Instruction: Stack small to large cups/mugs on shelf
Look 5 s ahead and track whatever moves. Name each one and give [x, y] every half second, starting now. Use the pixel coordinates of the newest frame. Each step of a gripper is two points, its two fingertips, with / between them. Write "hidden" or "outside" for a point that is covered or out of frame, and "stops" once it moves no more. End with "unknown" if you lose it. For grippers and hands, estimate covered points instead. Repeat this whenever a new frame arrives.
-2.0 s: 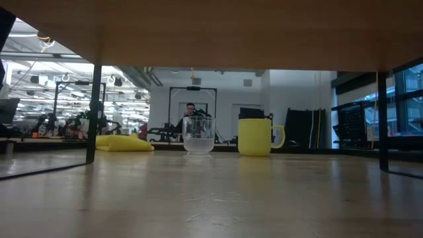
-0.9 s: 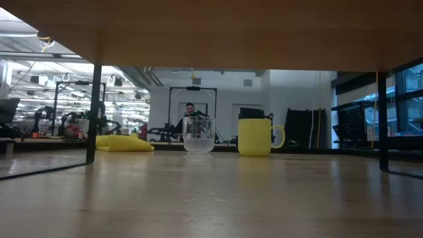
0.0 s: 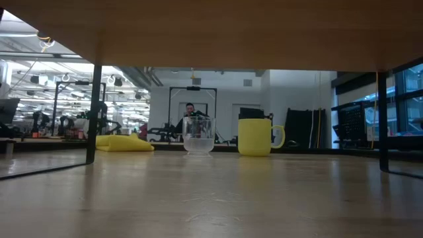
right gripper: outside outside outside outside outside outside outside outside outside [253, 85]/[261, 91] [251, 96]/[259, 101]

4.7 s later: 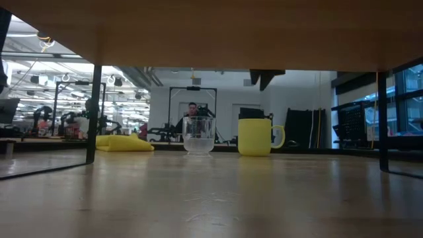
yellow mug: [258, 137] [258, 137] [258, 137] [256, 136] [254, 133] [226, 123] [196, 107] [152, 77] [157, 87] [168, 103] [179, 122]
clear glass mug: [199, 136] [199, 136] [199, 136] [199, 136] [199, 136] [199, 136] [199, 136] [199, 136] [199, 136] [207, 136] [219, 136]
left gripper: outside outside outside outside outside [185, 73]/[188, 70] outside outside outside outside [151, 77]/[155, 73]
right gripper: [253, 85]/[261, 91] [250, 103]/[258, 108] [252, 120]/[259, 125] [254, 127]/[260, 130] [254, 127]/[259, 130] [235, 118]/[239, 120] [211, 105]/[213, 107] [171, 82]/[173, 84] [176, 90]/[179, 92] [185, 104]/[188, 106] [194, 118]/[197, 120]

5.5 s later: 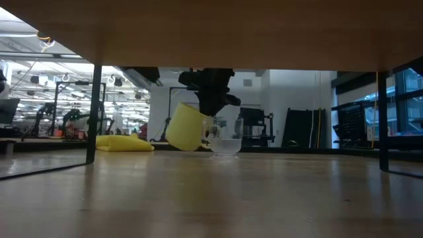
yellow mug: [188, 128] [196, 130] [189, 135] [187, 135] [186, 135] [186, 135] [186, 135] [186, 135] [182, 135] [180, 117] [181, 91]
left gripper: [155, 83]/[159, 79] [156, 83]/[161, 78] [157, 83]/[161, 78] [171, 84]/[175, 80] [177, 81]/[180, 78] [177, 76]/[180, 73] [173, 95]/[175, 92] [175, 112]/[179, 108] [175, 126]/[179, 121] [176, 112]/[178, 108] [179, 86]/[180, 83]
right gripper: [204, 122]/[206, 124] [209, 123]/[211, 124] [197, 121]/[203, 122] [193, 95]/[200, 97] outside outside outside outside outside outside outside

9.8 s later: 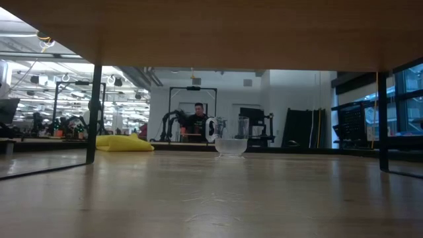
left gripper: outside outside outside outside [206, 97]/[215, 96] [211, 107]/[219, 105] [217, 120]/[225, 117] [226, 114]/[233, 112] [224, 111]/[231, 109] [217, 114]/[224, 112] [216, 115]/[224, 113]

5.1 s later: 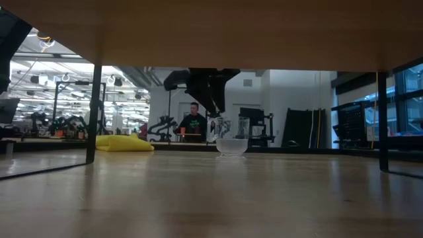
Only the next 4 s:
clear glass mug: [230, 136] [230, 136] [223, 137] [219, 136] [217, 133] hidden hidden hidden hidden
left gripper: [215, 116]/[223, 113] [210, 120]/[219, 120] [211, 129]/[220, 124] [207, 130]/[213, 127] [207, 129]/[211, 126] outside outside outside outside

